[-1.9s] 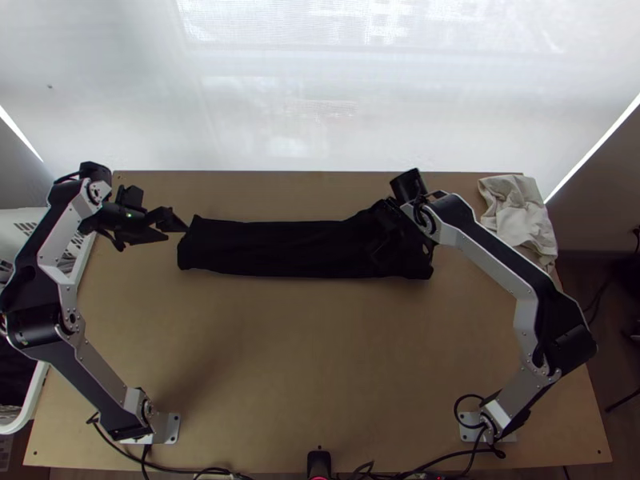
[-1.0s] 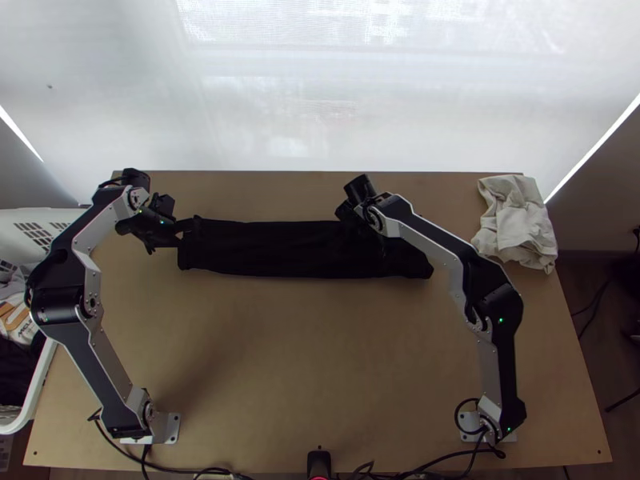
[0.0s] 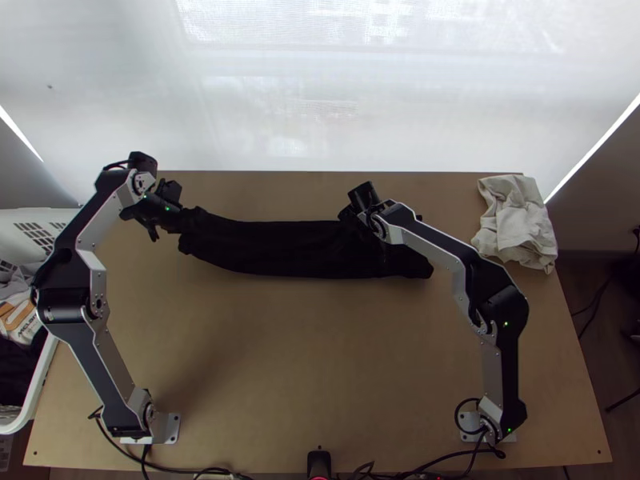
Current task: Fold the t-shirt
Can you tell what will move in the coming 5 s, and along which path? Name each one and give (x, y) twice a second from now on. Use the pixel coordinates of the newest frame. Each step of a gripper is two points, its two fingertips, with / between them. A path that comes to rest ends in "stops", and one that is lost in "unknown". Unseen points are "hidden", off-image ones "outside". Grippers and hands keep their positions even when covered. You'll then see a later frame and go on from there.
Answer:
black t-shirt: (310, 245) (316, 239) (335, 241) (354, 242) (359, 245) (365, 247) stops
robot's left gripper: (203, 235)/(204, 235) (225, 202)/(226, 201) (262, 192)/(263, 192) (318, 196)/(319, 197) (367, 210)/(369, 210) (386, 223)/(387, 224) (379, 223)/(399, 235) (307, 231)/(329, 239) (310, 247)/(332, 257) stops
robot's right gripper: (338, 264)/(360, 245) (340, 265)/(362, 246) (343, 233)/(369, 213) (395, 234)/(427, 215) (429, 265)/(462, 246) (436, 273)/(471, 256) (436, 278)/(469, 262) (383, 249)/(411, 228) (392, 261)/(419, 245) (401, 264)/(428, 244) (358, 291)/(373, 258)

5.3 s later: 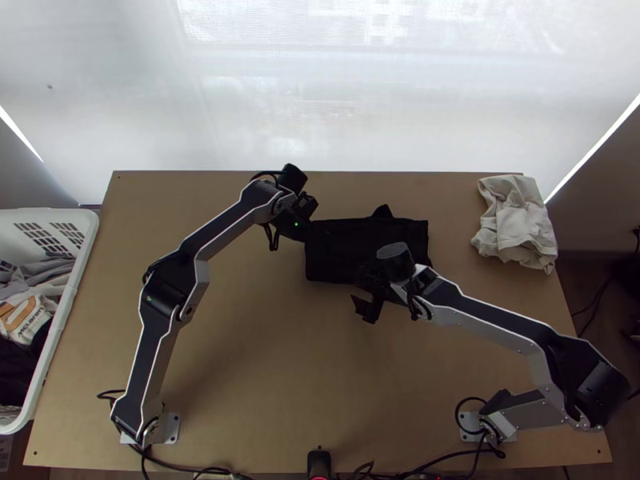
black t-shirt: (369, 249) (369, 249) (369, 247) (375, 243) (393, 226) (466, 194) (509, 197) (549, 199) (576, 194) (603, 189) (586, 210)
robot's left gripper: (309, 243)/(331, 253) (308, 243)/(330, 253) (306, 244)/(329, 254) (297, 235)/(320, 245) (272, 226)/(297, 235) (236, 229)/(262, 236) (211, 247)/(238, 253) (191, 256)/(219, 260) (192, 260)/(220, 264) (196, 262)/(223, 266) (200, 264)/(227, 268)
robot's right gripper: (350, 296)/(361, 262) (353, 288)/(362, 255) (355, 277)/(362, 252) (358, 250)/(359, 247) (380, 206)/(383, 202) (472, 165)/(476, 162) (572, 162)/(578, 161) (554, 166)/(558, 165) (594, 140)/(599, 139) outside (622, 190)/(628, 190)

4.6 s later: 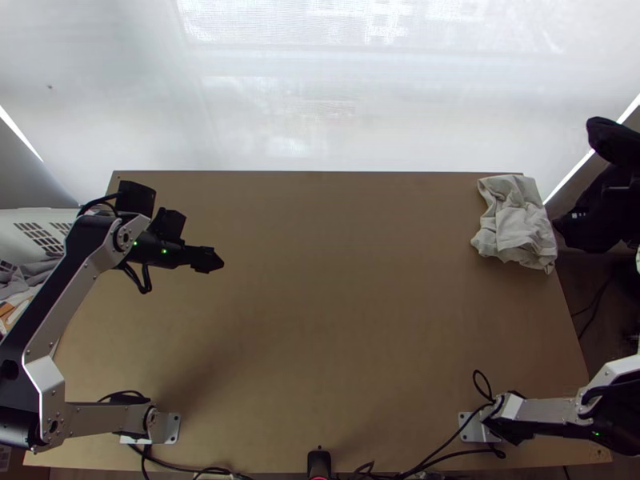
black t-shirt: (608, 188) (581, 215) (551, 220) (535, 216) (529, 217) (524, 217) (522, 219) stops
robot's left gripper: (196, 263)/(224, 267) (200, 264)/(228, 269) (196, 264)/(223, 267) (191, 270)/(218, 272) (187, 272)/(215, 274) (188, 275)/(216, 277) (188, 281)/(215, 282) (186, 276)/(214, 278) (147, 260)/(183, 265) (127, 285)/(166, 288) (149, 308)/(184, 311)
robot's right gripper: outside (614, 196)/(619, 195) (565, 180)/(569, 179) (515, 184)/(519, 183) (492, 194)/(528, 188) (511, 151)/(551, 148) (494, 204)/(527, 205) (497, 205)/(533, 206) (483, 170)/(527, 166) (460, 244)/(503, 240) (459, 287)/(500, 283)

